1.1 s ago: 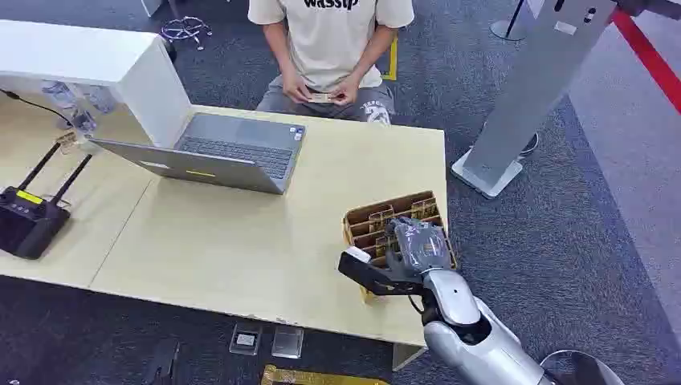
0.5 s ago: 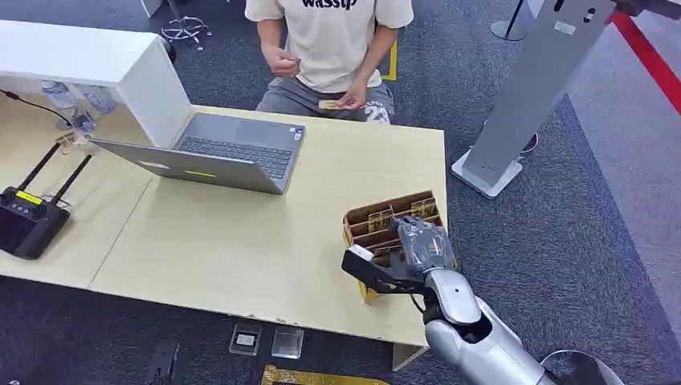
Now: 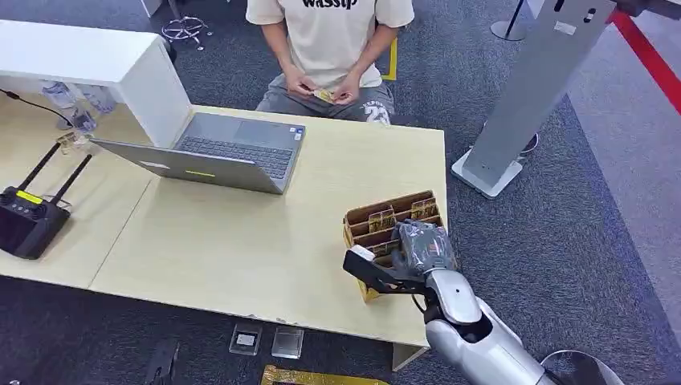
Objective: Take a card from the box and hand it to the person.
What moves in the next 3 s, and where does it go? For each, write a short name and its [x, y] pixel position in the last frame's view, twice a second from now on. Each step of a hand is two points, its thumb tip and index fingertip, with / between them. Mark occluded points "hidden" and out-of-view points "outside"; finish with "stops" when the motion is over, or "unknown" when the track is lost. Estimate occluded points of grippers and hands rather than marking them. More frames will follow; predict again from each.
gold and black card: [389, 248] [392, 247] [394, 245] [401, 236] [416, 213] [422, 191] [422, 165]
pale gold card: [323, 96] [323, 96] [323, 96] [325, 96] [328, 98] [312, 102] [282, 107]
robot hand: [395, 253]/[395, 233] [398, 251]/[396, 234] [400, 249]/[398, 235] [410, 238]/[406, 226] [428, 215]/[424, 203] [428, 196]/[424, 183] [428, 171]/[425, 158]
human hand on the left: [317, 88]/[313, 95] [317, 89]/[313, 95] [316, 89]/[313, 95] [317, 91]/[314, 97] [321, 94]/[317, 101] [306, 99]/[301, 105] [278, 104]/[272, 109]
human hand on the right: [333, 97]/[335, 102] [334, 97]/[336, 102] [335, 97]/[338, 102] [336, 97]/[339, 102] [338, 97]/[341, 102] [350, 115]/[360, 121] [367, 144]/[386, 151]

